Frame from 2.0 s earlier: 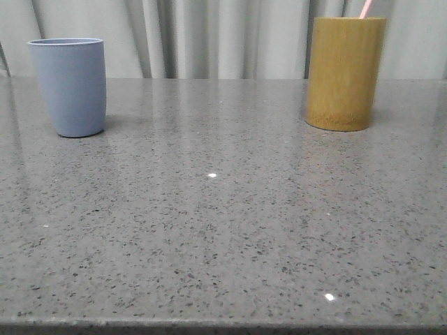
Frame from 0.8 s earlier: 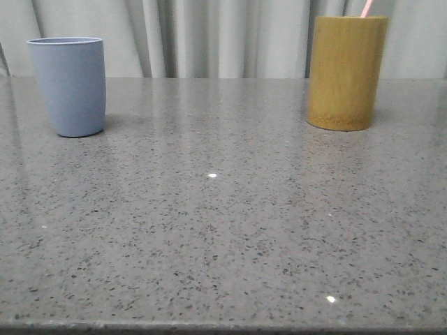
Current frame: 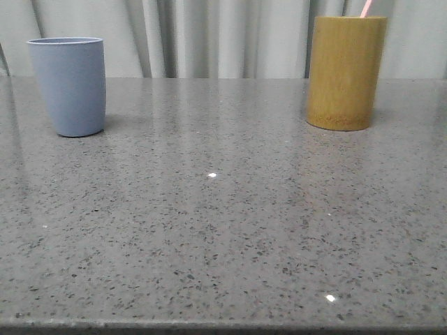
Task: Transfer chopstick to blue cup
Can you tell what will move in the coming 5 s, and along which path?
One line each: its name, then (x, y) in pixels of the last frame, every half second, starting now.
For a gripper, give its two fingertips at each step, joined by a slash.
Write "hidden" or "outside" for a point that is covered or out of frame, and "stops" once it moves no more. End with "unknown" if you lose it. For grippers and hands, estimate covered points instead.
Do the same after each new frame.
blue cup: (71, 87) (71, 87) (71, 87) (71, 87) (71, 86) (69, 86) (76, 74) (139, 71) (188, 77) (203, 81) (201, 81)
black gripper: outside outside outside outside (0, 24)/(37, 22) (17, 51)/(58, 49) (32, 54)/(51, 51) (100, 55)/(107, 52) (149, 55)/(168, 53) (162, 52)/(201, 50) outside

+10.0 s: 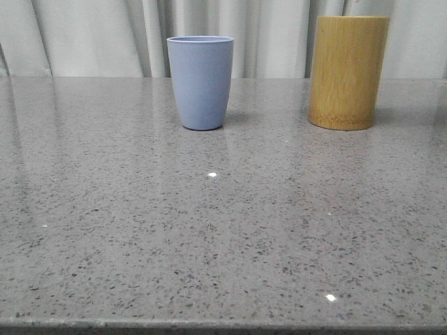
pink chopstick: hidden hidden (207, 10) (207, 21) (207, 25) stops

